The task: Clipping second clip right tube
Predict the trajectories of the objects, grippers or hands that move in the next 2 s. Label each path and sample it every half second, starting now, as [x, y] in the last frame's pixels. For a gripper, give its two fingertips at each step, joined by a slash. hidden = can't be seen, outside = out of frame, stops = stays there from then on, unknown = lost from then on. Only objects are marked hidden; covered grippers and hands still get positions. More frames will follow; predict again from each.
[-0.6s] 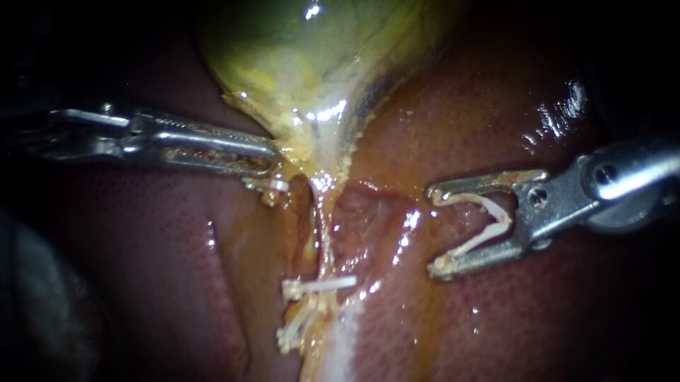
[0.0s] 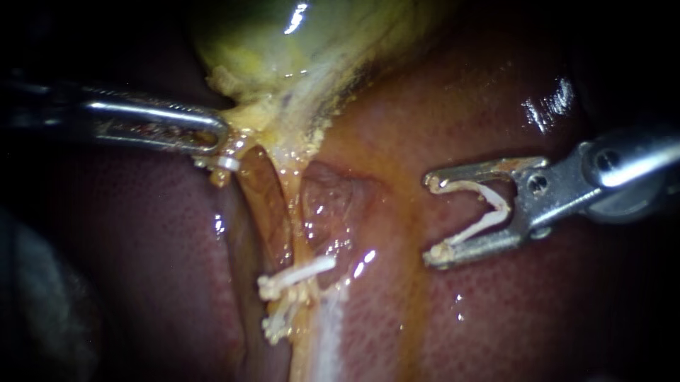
white surgical clip: [471, 218] [393, 229] [329, 246] [293, 277] [281, 295]
thin tissue tube: [297, 221] [299, 222] [300, 223] [290, 226] [284, 231]
right gripper: [426, 180]/[426, 259] [358, 197]/[347, 268] [297, 220]/[281, 281] [256, 252]/[246, 313] [239, 272]/[233, 332]

